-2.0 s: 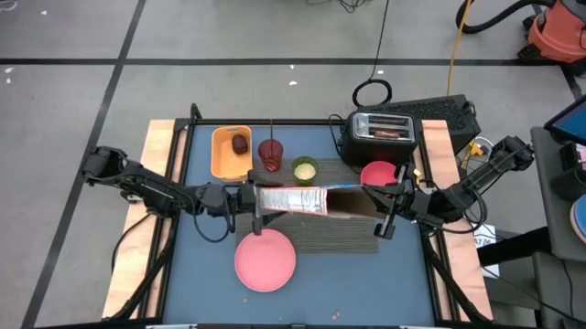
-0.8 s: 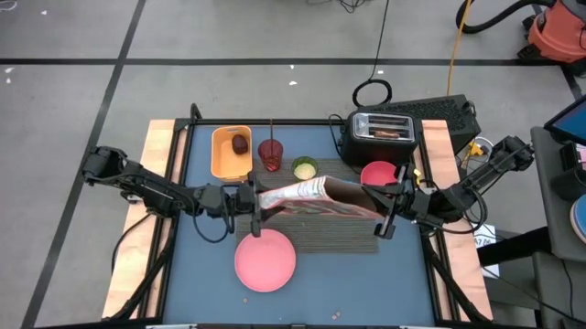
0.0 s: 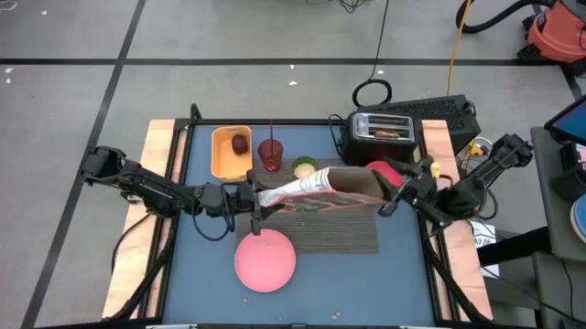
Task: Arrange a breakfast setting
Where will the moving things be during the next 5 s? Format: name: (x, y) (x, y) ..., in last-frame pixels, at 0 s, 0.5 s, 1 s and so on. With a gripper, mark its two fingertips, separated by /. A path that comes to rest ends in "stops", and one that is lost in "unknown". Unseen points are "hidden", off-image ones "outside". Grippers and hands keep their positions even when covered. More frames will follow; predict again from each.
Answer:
orange cereal box: (321, 190) (318, 192) (306, 187) (296, 181) stops
pink bowl: (381, 180) (381, 180) (381, 180) (381, 180) (381, 180) (381, 180) (381, 180) (381, 180) (380, 180) (379, 180) (367, 192)
robot's left gripper: (283, 193)/(285, 207) (277, 192)/(278, 206) (263, 188)/(264, 202) (254, 182)/(254, 196) stops
robot's right gripper: (375, 166)/(385, 156) (383, 170)/(393, 160) (378, 177)/(388, 167) (378, 170)/(388, 162) (356, 218)/(357, 204) (350, 193)/(354, 183) (360, 191)/(367, 182) (362, 194)/(368, 185) (364, 193)/(369, 187) (366, 198)/(367, 197) (352, 211)/(352, 211)

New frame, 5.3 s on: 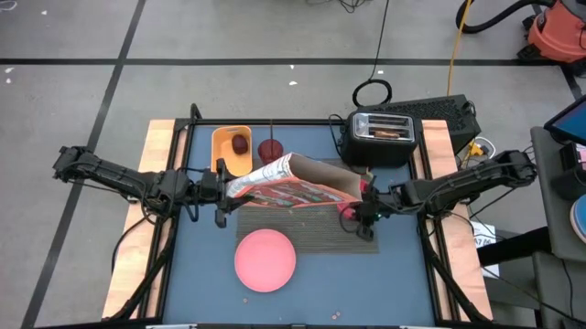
orange cereal box: (297, 183) (296, 181) (295, 179) (297, 182) (302, 190) (302, 194) (307, 191) stops
robot's left gripper: (254, 183)/(255, 197) (255, 184)/(255, 198) (255, 184)/(255, 198) (254, 181)/(256, 195) (261, 185)/(265, 198) (262, 186)/(266, 198) (270, 183)/(274, 195) stops
robot's right gripper: (350, 220)/(350, 219) (345, 223)/(346, 217) (348, 225)/(348, 215) (360, 198)/(361, 187) (369, 180)/(371, 169) (370, 173)/(373, 162) (370, 173)/(373, 162) (370, 173)/(373, 162) (370, 173)/(373, 162) (370, 173)/(373, 162) (366, 178)/(368, 166)

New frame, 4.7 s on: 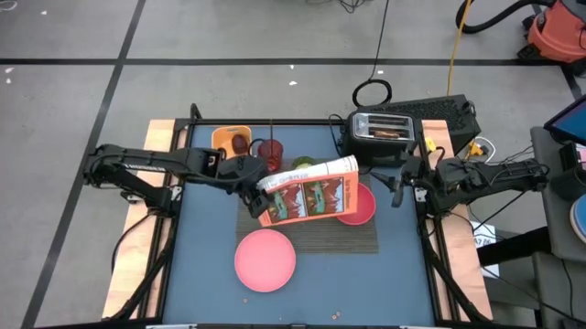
robot's left gripper: (269, 186)/(274, 197) (269, 186)/(274, 197) (274, 188)/(278, 199) (276, 188)/(280, 199) (276, 188)/(280, 199) (275, 186)/(280, 202) (267, 187)/(272, 207) (252, 196)/(255, 217) (247, 199)/(251, 219) (265, 196)/(268, 216) (273, 190)/(276, 210)
robot's right gripper: (369, 172)/(372, 161) (362, 180)/(364, 168) (353, 185)/(355, 173) (343, 189)/(344, 184) (341, 190)/(341, 189) (341, 189)/(341, 189) (341, 188)/(341, 188) (341, 188)/(341, 188) (341, 187)/(341, 187) (342, 184)/(342, 184) (343, 181)/(343, 181)

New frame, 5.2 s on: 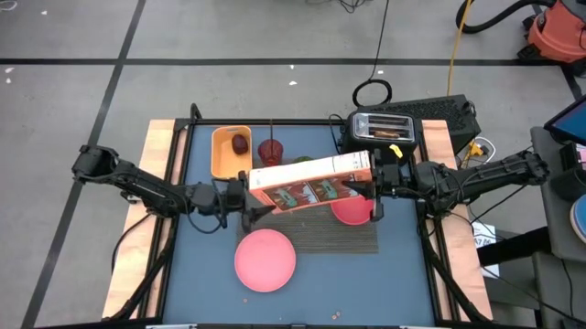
orange cereal box: (310, 182) (308, 181) (306, 180) (304, 180) (304, 180) (310, 182) (320, 185) (322, 184) (323, 186) stops
robot's left gripper: (274, 187)/(276, 207) (273, 178)/(275, 199) (275, 176)/(278, 197) (276, 181)/(277, 193) (275, 181)/(277, 192) (278, 183)/(280, 195) (284, 177)/(287, 190) (283, 179)/(286, 191) (285, 182)/(288, 194) stops
robot's right gripper: (343, 181)/(343, 181) (341, 181)/(341, 180) (338, 180)/(338, 180) (337, 181)/(337, 181) (342, 188)/(342, 179) (362, 191)/(362, 180) (373, 196)/(374, 185) stops

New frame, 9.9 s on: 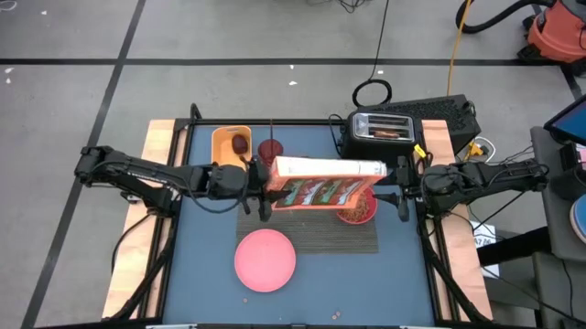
orange cereal box: (326, 183) (325, 182) (322, 181) (319, 180) (315, 176) (310, 170) (304, 157) (297, 145) (296, 139) (302, 142) (308, 145)
robot's left gripper: (288, 181)/(291, 192) (287, 180)/(290, 192) (282, 178)/(285, 191) (281, 177)/(283, 190) (280, 177)/(283, 189) (271, 167)/(273, 180) (262, 152)/(263, 166) (258, 145)/(259, 160) (258, 145)/(259, 160) (258, 145)/(259, 160) (267, 148)/(268, 163)
robot's right gripper: (373, 196)/(373, 185) (373, 196)/(373, 185) (373, 196)/(373, 185) (373, 196)/(373, 185) (373, 196)/(373, 185) (373, 196)/(373, 185) (368, 194)/(368, 183) (353, 200)/(351, 188) (340, 194)/(339, 182) (335, 186)/(334, 167) (324, 190)/(322, 167)

